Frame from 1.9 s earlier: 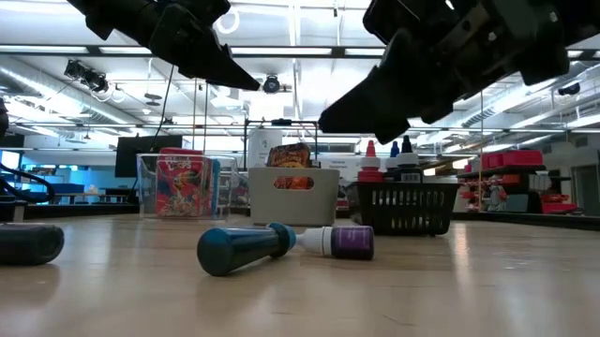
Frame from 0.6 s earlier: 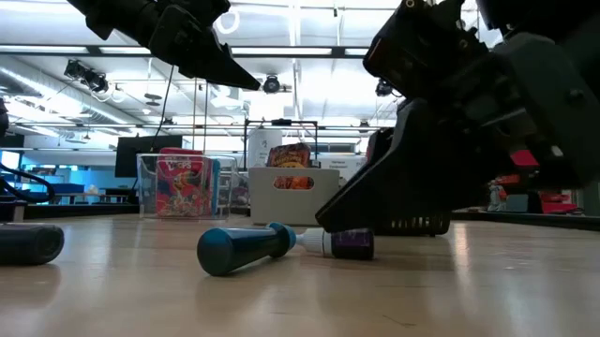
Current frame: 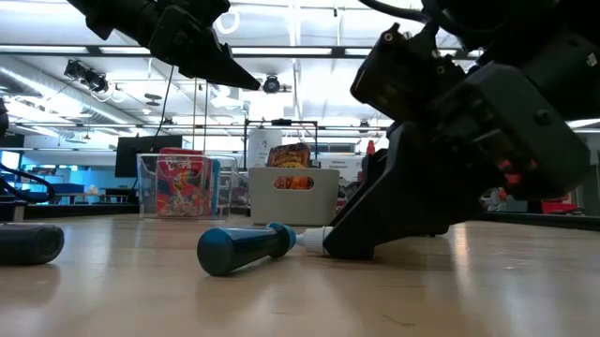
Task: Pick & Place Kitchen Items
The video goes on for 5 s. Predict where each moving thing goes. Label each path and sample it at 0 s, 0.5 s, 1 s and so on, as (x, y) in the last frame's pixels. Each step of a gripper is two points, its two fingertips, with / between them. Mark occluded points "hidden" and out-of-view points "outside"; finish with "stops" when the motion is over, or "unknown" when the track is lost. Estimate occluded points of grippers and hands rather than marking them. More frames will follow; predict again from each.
purple bottle with white cap: (337, 242) (335, 236) (364, 186) (410, 154) (424, 178) hidden hidden hidden hidden hidden hidden
robot's left gripper: (258, 85)/(253, 83) (253, 90)/(246, 87) (253, 88)/(244, 83) (256, 82)/(248, 77) (258, 80)/(250, 75) (258, 80)/(250, 74) (257, 64)/(249, 50) (235, 13)/outside (164, 21)/outside (24, 163)/outside outside
robot's right gripper: (334, 246)/(326, 242) (318, 242)/(318, 241) (332, 177)/(332, 178) (413, 166)/(414, 165) (411, 183)/(411, 179) (382, 157)/(382, 155) (325, 79)/(329, 85) (307, 29)/(303, 46) (273, 10)/(261, 33) (270, 31)/(259, 47) (269, 38)/(258, 51)

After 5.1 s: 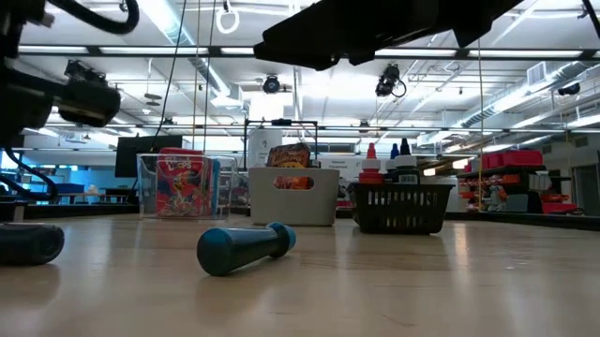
red bottle with white cap: hidden hidden hidden hidden hidden (101, 213) (241, 172) (334, 154) (358, 170) (382, 186) hidden
robot's left gripper: outside outside outside outside (30, 257)/outside (140, 231)/(110, 242) (267, 185)/(256, 197) (355, 119)/(353, 124) (377, 119)/(376, 121) (383, 175)/(384, 181) (391, 118)/(396, 114)
robot's right gripper: (269, 39)/(258, 52) (266, 41)/(257, 53) (267, 45)/(258, 57) (267, 48)/(258, 59) (267, 47)/(258, 59) (273, 49)/(265, 60) (378, 13)/(360, 41) (413, 103)/(409, 108) (409, 107)/(410, 108) (407, 106)/(408, 108) (393, 94)/(396, 99)

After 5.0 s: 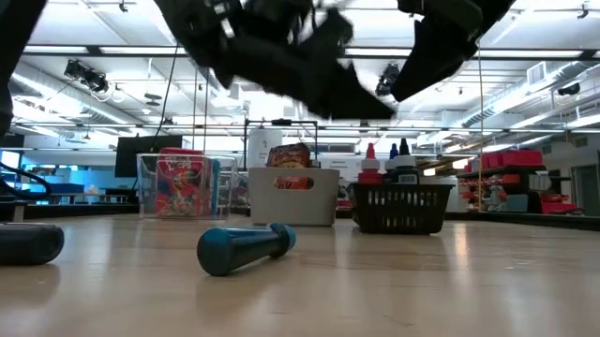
teal tube with blue cap: (245, 248) (245, 248) (245, 248) (245, 248) (245, 248) (245, 248) (242, 245) (258, 196) (329, 144) (398, 172) hidden
robot's left gripper: (391, 118)/(396, 114) (303, 66)/(303, 55) (233, 82)/(224, 71) (228, 84)/(215, 73) stops
robot's right gripper: (393, 94)/(396, 99) (389, 89)/(394, 97) (349, 56)/(355, 69) (286, 30)/(279, 47) (286, 78)/(253, 101) (277, 179)/(233, 191) (306, 257)/(274, 249) (305, 248)/(285, 246) (371, 122)/(365, 124) (414, 174)/(413, 171) (396, 171)/(395, 165)

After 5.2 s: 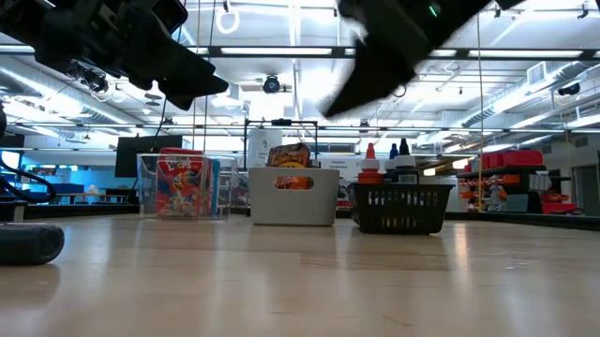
black bottle with white cap: (26, 244) (26, 244) (26, 244) (26, 244) (26, 244) (26, 244) (26, 244) (77, 237) (179, 192) (300, 110) (325, 98)
robot's left gripper: (226, 86)/(213, 70) (202, 69)/(179, 40) (165, 45)/(126, 10) (128, 71)/(78, 37) (101, 29)/outside (107, 106)/(19, 67) (91, 247)/outside (118, 242)/(69, 251) (188, 212)/(175, 218) (316, 110)/(311, 109) (354, 77)/(353, 75)
robot's right gripper: (331, 122)/(335, 124) (269, 19)/(276, 31) (271, 26)/(278, 38) (276, 41)/(282, 50) (276, 50)/(282, 58) (284, 64)/(287, 72) (304, 84)/(300, 92) (303, 90)/(298, 95) (388, 155)/(376, 158) (461, 130)/(450, 129) (485, 150)/(481, 149)

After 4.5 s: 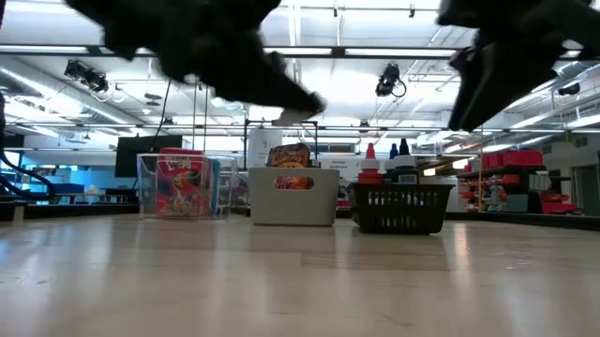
black bottle with white cap: (300, 110) (325, 98) (358, 114) (369, 164) hidden hidden hidden hidden hidden hidden hidden
robot's left gripper: (316, 110)/(311, 109) (354, 77)/(353, 75) (370, 107)/(371, 104) (383, 159)/(386, 158) (380, 150)/(387, 148) (300, 35)/(303, 27) (223, 19)/(224, 12) (183, 83)/(183, 77) (169, 55)/(168, 48) (159, 73)/(158, 66) (160, 94)/(160, 88)
robot's right gripper: (461, 130)/(450, 129) (485, 150)/(481, 149) (455, 97)/(447, 101) (457, 95)/(447, 99) (455, 93)/(445, 96) (418, 28)/(419, 30) outside outside outside/(505, 9) outside outside/(537, 10)

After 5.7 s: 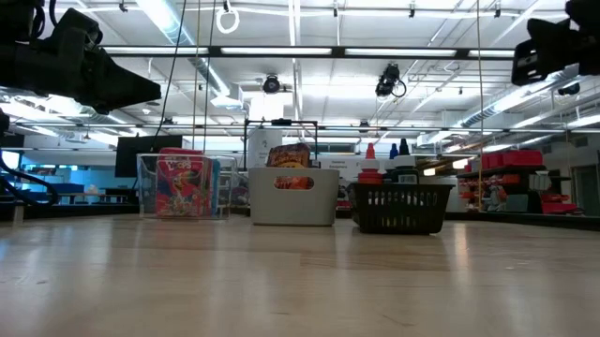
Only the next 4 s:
robot's right gripper: (571, 4)/(531, 23) (543, 27)/(511, 44) (512, 51)/(491, 64) stops

